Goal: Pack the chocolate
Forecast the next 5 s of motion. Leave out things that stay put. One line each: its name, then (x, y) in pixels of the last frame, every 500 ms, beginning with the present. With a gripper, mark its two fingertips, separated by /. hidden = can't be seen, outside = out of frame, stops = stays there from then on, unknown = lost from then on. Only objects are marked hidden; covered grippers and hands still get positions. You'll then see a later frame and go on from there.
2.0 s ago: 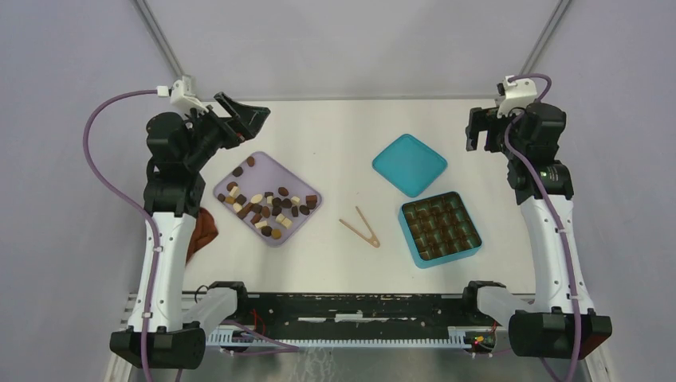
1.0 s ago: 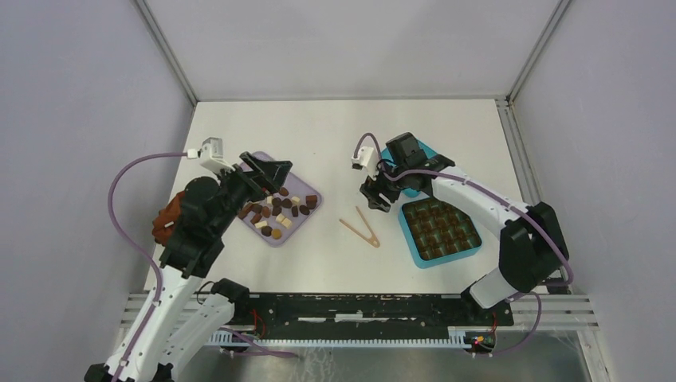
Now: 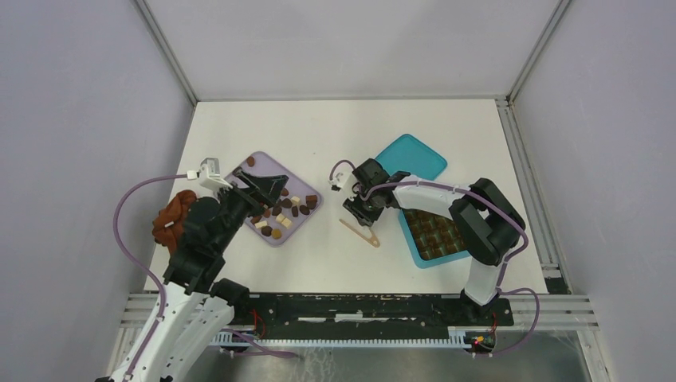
wooden tongs: (362, 229) (370, 224) (362, 189) (356, 163) (357, 167) (357, 168) (346, 162) (352, 158) (351, 155) (349, 152) (349, 150)
robot's left gripper: (270, 184)/(285, 175) (282, 180)/(294, 174) (307, 168)/(316, 172) (346, 155)/(351, 163) (353, 153)/(360, 158) (359, 153)/(359, 153) (340, 146)/(340, 146) (342, 143)/(342, 143) (341, 141)/(341, 141) (337, 136)/(337, 136) (336, 136)/(336, 136)
robot's right gripper: (361, 223)/(365, 216) (366, 216)/(366, 216) (356, 160)/(356, 160) (352, 156)/(352, 156) (353, 158)/(353, 158) (354, 161)/(354, 159) (367, 177)/(360, 156) (356, 169)/(357, 149) (344, 176)/(342, 159) (341, 170)/(339, 159) (340, 168)/(337, 159)

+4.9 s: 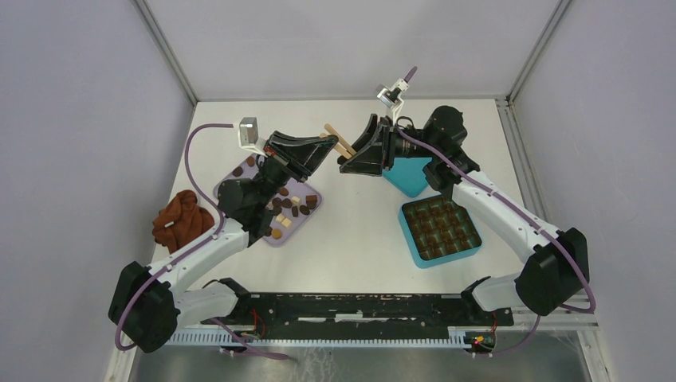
wooden tongs: (349, 150) (348, 150) (348, 150) (355, 137) (369, 132) (369, 136) (364, 142) (359, 140) stops
robot's left gripper: (336, 136)/(336, 136) (336, 135)/(336, 135) (336, 133)/(337, 137) (299, 135)/(310, 139) (272, 153)/(289, 152) (270, 158)/(288, 156) (300, 160)/(316, 164) (329, 144)/(337, 155) (342, 136)/(345, 142) (347, 135)/(348, 139) (348, 136)/(348, 136)
robot's right gripper: (340, 167)/(338, 160) (339, 167)/(337, 157) (337, 164)/(336, 160) (346, 153)/(347, 149) (367, 141)/(372, 132) (372, 143)/(375, 135) (361, 155)/(363, 148) (352, 152)/(352, 146) (352, 157)/(351, 151) (350, 159)/(349, 153) (349, 164)/(348, 152)

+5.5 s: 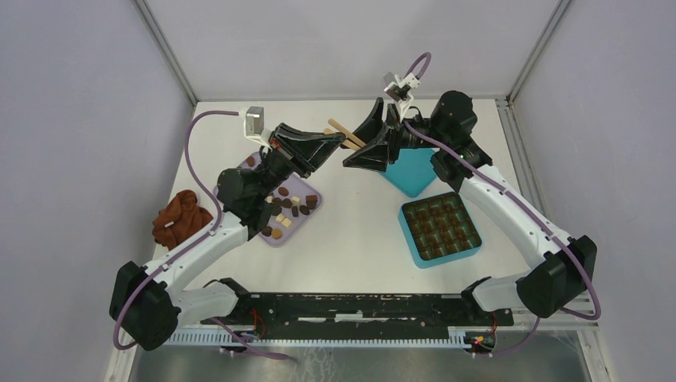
wooden tongs: (355, 141) (354, 144) (357, 149) (355, 152) (356, 153) (364, 147) (372, 143) (373, 144) stops
robot's left gripper: (344, 134)/(344, 134) (344, 135)/(344, 135) (347, 140)/(347, 140) (347, 144)/(347, 144) (343, 143)/(345, 150) (283, 143)/(295, 148) (271, 161)/(286, 160) (270, 162)/(285, 161) (275, 164)/(291, 164) (288, 163)/(302, 165) (299, 163)/(312, 165)
robot's right gripper: (343, 162)/(341, 145) (341, 161)/(338, 145) (340, 165)/(337, 152) (340, 168)/(337, 158) (339, 168)/(338, 161) (353, 151)/(356, 141) (368, 148)/(370, 142) (369, 148)/(371, 141) (368, 150)/(371, 141) (367, 150)/(367, 148) (365, 152)/(366, 150)

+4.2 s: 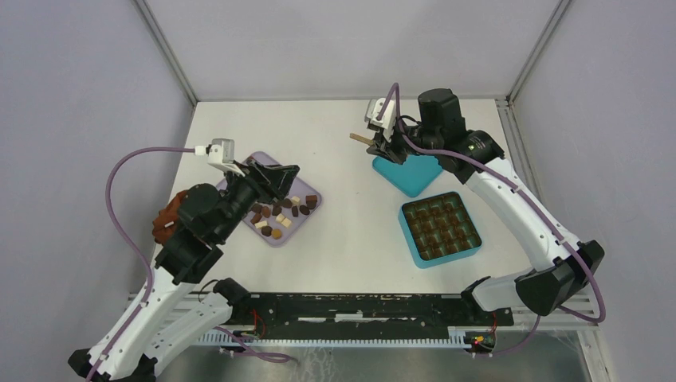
robot's left gripper: (282, 164)/(298, 165) (292, 165)/(306, 167) (308, 157)/(318, 158) (335, 146)/(343, 141) (350, 139)/(360, 131) (359, 139)/(359, 139) (351, 144)/(352, 144) (349, 144)/(349, 144) (349, 144)/(349, 144) (332, 158)/(343, 143) (279, 154)/(293, 140)
robot's right gripper: (368, 148)/(369, 145) (365, 155)/(367, 146) (365, 154)/(366, 149) (363, 155)/(364, 153) (361, 157)/(362, 155) (361, 157)/(362, 154) (358, 163)/(361, 149) (356, 167)/(358, 154) (355, 160)/(356, 154) stops

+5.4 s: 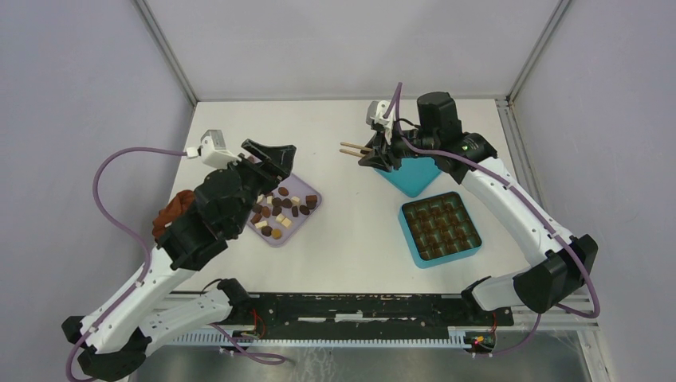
wooden tongs: (370, 153) (351, 176) (320, 203) (316, 204) (314, 207) (315, 208) (315, 209) (313, 209) stops
robot's left gripper: (275, 159)/(292, 146) (261, 161)/(280, 148) (221, 169)/(242, 156) (210, 179)/(230, 166) stops
robot's right gripper: (359, 161)/(361, 152) (344, 184)/(345, 174) (325, 213)/(326, 205) (321, 213)/(321, 204) (322, 213)/(323, 204) (319, 217)/(321, 208) (321, 217)/(323, 207) (320, 218)/(321, 208) (316, 216)/(317, 206) stops

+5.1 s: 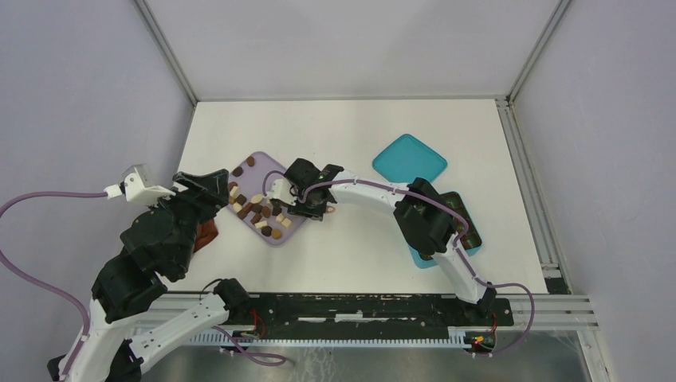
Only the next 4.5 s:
wooden tongs: (308, 208) (308, 208) (307, 208) (325, 206) (384, 199) (437, 203) (447, 218) (440, 218) (436, 217) (432, 212)
dark chocolate piece: hidden hidden hidden (309, 205) (358, 192) (411, 190) (421, 211) (414, 212) stops
robot's left gripper: (207, 182)/(226, 169) (207, 182)/(226, 169) (208, 182)/(227, 169) (210, 182)/(229, 170) (237, 179)/(260, 167) (293, 174)/(319, 168) (299, 176)/(325, 171) (290, 182)/(313, 176) stops
robot's right gripper: (313, 217)/(315, 207) (313, 218)/(314, 207) (313, 214)/(314, 208) (318, 213)/(319, 207) (378, 205)/(379, 198) (431, 206)/(434, 200) (445, 225)/(447, 218) (435, 223)/(437, 217) stops

